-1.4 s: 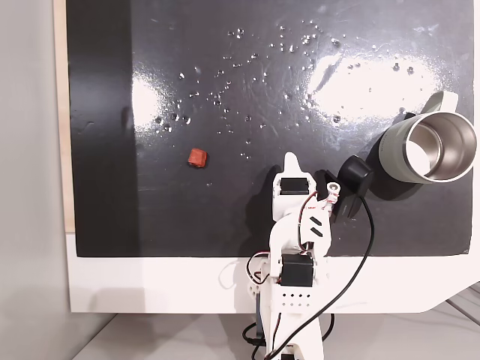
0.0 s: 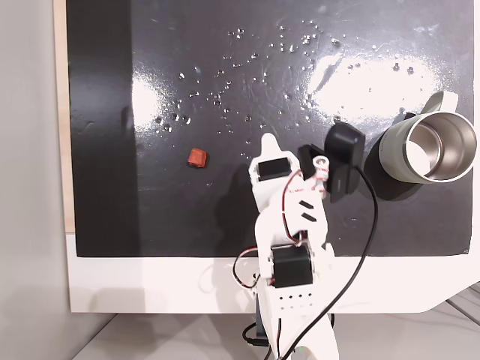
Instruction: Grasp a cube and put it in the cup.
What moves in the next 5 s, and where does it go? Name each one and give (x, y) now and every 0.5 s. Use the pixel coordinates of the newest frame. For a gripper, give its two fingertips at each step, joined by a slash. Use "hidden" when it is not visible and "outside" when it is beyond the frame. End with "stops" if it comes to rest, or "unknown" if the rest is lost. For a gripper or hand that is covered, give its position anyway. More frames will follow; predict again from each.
gripper: (268, 133)/(268, 133) (233, 117)/(233, 117) (201, 137)/(201, 137) (196, 155)/(196, 155) (194, 159)/(185, 151) (196, 165)/(175, 147) (214, 161)/(197, 141) (215, 163)/(198, 145) (214, 164)/(196, 146) (206, 166)/(188, 150) (205, 167)/(194, 158)

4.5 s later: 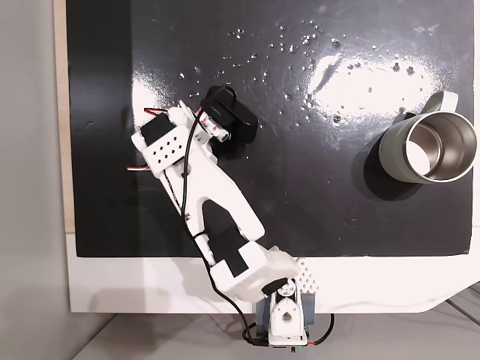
small red cube: hidden hidden hidden hidden hidden hidden hidden hidden hidden (458, 150) (443, 152)
gripper: (206, 166)/(188, 150) (205, 167)/(194, 158) (205, 168)/(197, 162) (199, 155)/(190, 147) (201, 133)/(193, 124) (238, 117)/(231, 105) (347, 103)/(347, 88) (449, 123)/(457, 109) (472, 141)/(478, 127) (458, 157)/(463, 144) (452, 159)/(457, 147)

